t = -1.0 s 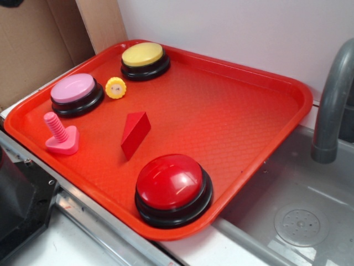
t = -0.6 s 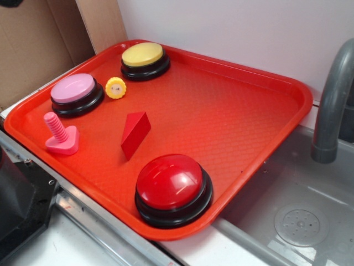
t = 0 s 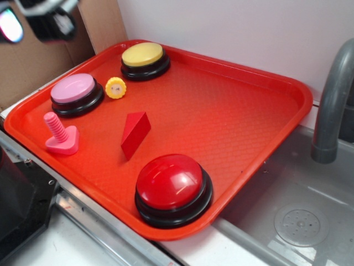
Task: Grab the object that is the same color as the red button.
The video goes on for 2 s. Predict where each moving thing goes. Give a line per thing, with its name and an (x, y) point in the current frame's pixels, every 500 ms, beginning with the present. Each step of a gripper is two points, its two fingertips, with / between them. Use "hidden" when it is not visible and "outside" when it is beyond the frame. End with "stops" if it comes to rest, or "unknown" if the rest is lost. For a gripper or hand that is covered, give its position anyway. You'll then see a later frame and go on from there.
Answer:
robot's right gripper: (27, 45)/(69, 42) (81, 87)/(127, 78) (111, 120)/(155, 112) (117, 137)/(159, 131) (124, 140)/(149, 137)

